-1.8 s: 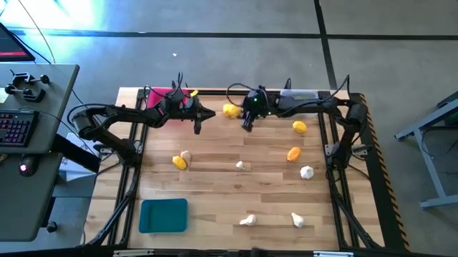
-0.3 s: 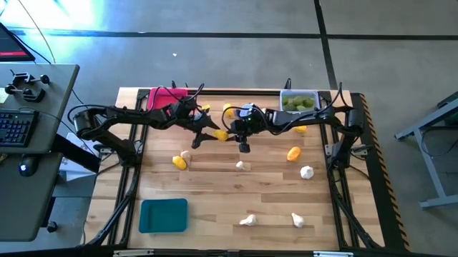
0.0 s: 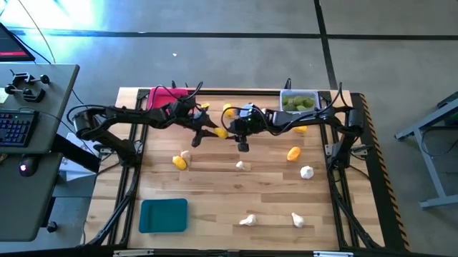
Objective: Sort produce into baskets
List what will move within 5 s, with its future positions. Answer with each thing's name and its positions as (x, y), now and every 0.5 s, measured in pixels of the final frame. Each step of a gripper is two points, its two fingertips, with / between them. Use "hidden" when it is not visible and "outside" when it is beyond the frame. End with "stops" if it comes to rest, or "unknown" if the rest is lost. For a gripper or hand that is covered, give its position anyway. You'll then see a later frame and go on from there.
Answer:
yellow lemon: (221, 133) (215, 117) (194, 99) (182, 83) (179, 82) (178, 86) (176, 93) (175, 100) (175, 102) stops
robot's left gripper: (219, 130)/(218, 134) (213, 114)/(214, 119) (189, 97)/(192, 100) (173, 88)/(176, 91) (177, 95)/(181, 98) (179, 93)/(182, 96) (178, 92)/(183, 97) (178, 90)/(183, 94) (192, 80)/(192, 80) (199, 84)/(199, 84) (201, 89)/(201, 89)
robot's right gripper: (227, 137)/(226, 132) (228, 136)/(228, 126) (229, 131)/(230, 123) (229, 131)/(229, 123) (230, 128)/(230, 120) (230, 128)/(231, 120) (230, 128)/(231, 121) (230, 128)/(231, 121) (233, 120)/(233, 118) (229, 117)/(231, 114) (225, 114)/(235, 107)

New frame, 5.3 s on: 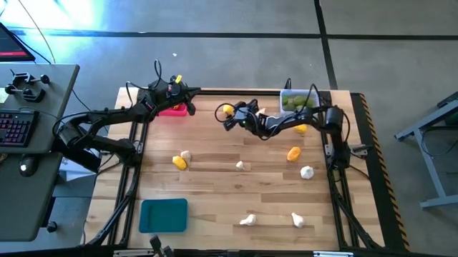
round golden lemon: (228, 110) (228, 110) (223, 110) (222, 112) (222, 113) (223, 114) (223, 114) (224, 112) (224, 111) (222, 111) (209, 110)
robot's right gripper: (226, 112)/(236, 106) (225, 113)/(235, 107) (222, 114)/(230, 106) (220, 113)/(220, 113) (223, 119)/(225, 117) (224, 118)/(225, 106) (223, 121)/(223, 109) (225, 121)/(224, 109) (226, 119)/(231, 108) (223, 122)/(228, 114) (217, 121)/(220, 116)

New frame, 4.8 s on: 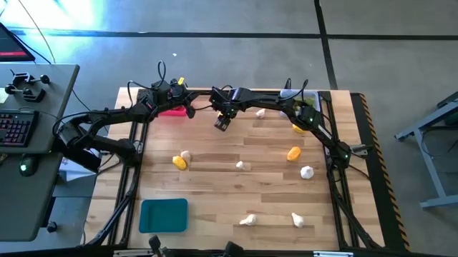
yellow lemon: (175, 105) (173, 104) (173, 104) (173, 104) (173, 104) (166, 101) (163, 100) (162, 100) (162, 99) hidden hidden
round golden lemon: (221, 111) (190, 108) (182, 95) (179, 97) (179, 98) (172, 104) (169, 105) stops
robot's left gripper: (200, 93)/(200, 93) (190, 85)/(190, 85) (183, 80)/(183, 80) (183, 80)/(183, 80) (183, 80)/(183, 80) (183, 81)/(183, 81) (183, 81)/(183, 81) (183, 80)/(183, 80) (183, 79)/(183, 79) (187, 85)/(187, 85) (188, 87)/(188, 87)
robot's right gripper: (223, 121)/(227, 116) (193, 112)/(195, 108) (184, 100)/(186, 96) (180, 101)/(182, 97) (180, 103)/(183, 98) (180, 106)/(184, 99) (186, 100)/(187, 99) (188, 110)/(188, 110) (212, 115)/(212, 115) (262, 131)/(262, 131) (294, 138)/(299, 133)

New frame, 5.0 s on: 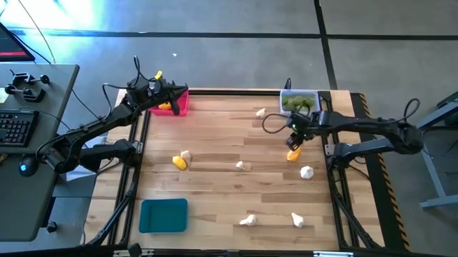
yellow lemon: hidden (299, 126) (298, 126) (289, 126) (281, 127) (265, 122) (244, 114) (239, 114) (238, 115) (238, 115) (235, 111)
robot's left gripper: (188, 87)/(188, 87) (188, 88)/(188, 88) (188, 88)/(188, 88) (188, 89)/(188, 89) (188, 90)/(188, 90) (198, 101)/(198, 101) (213, 102)/(213, 111) (231, 105)/(231, 118) (241, 108)/(239, 122) (242, 114)/(241, 122) (239, 109)/(238, 116)
robot's right gripper: (294, 138)/(299, 133) (301, 136)/(310, 128) (298, 135)/(307, 128) (295, 134)/(303, 125) (291, 136)/(294, 130) (248, 125)/(250, 121) (237, 118)/(239, 113) (236, 118)/(237, 113) (236, 119)/(237, 114) (235, 121)/(236, 115) (235, 121)/(238, 111)

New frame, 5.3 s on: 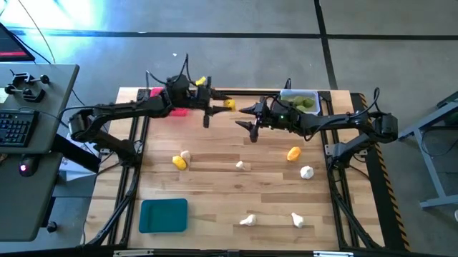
yellow lemon: (230, 105) (206, 102) (183, 99) (173, 100) (174, 101) stops
robot's left gripper: (232, 99)/(231, 106) (189, 84)/(192, 88) (179, 92)/(182, 94) (177, 93)/(183, 98) (183, 83)/(187, 86) (197, 91)/(199, 94) (198, 92)/(200, 95) (198, 92)/(200, 95) (198, 92)/(200, 95) (198, 92)/(200, 95) (204, 95)/(205, 98)
robot's right gripper: (236, 121)/(239, 112) (238, 123)/(241, 113) (239, 122)/(242, 113) (241, 120)/(245, 112) (260, 128)/(267, 122) (284, 152)/(295, 152) (290, 156)/(300, 160) (298, 154)/(308, 158) (303, 149)/(313, 153) (305, 149)/(315, 153) (295, 142)/(302, 142)

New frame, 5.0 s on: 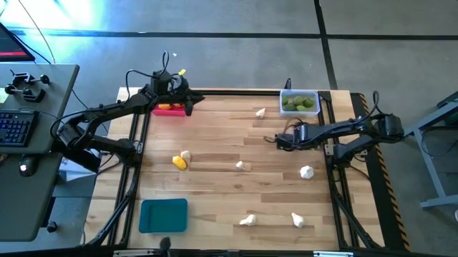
oval orange fruit: hidden (248, 117) (235, 113) (233, 114) (233, 116) (232, 115) (221, 107) (194, 100) (179, 98) stops
robot's left gripper: (204, 95)/(205, 98) (213, 104)/(213, 105) (222, 106)/(221, 116) (232, 105)/(232, 118) (236, 111)/(235, 122) (236, 111)/(235, 119) (224, 98)/(225, 106) (190, 87)/(195, 93) (174, 95)/(178, 101) (178, 96)/(180, 103) (180, 101)/(182, 108)
robot's right gripper: (295, 142)/(302, 142) (240, 121)/(243, 117) (232, 119)/(233, 112) (232, 121)/(233, 114) (232, 123)/(233, 115) (232, 123)/(234, 113) (232, 122)/(237, 109) stops

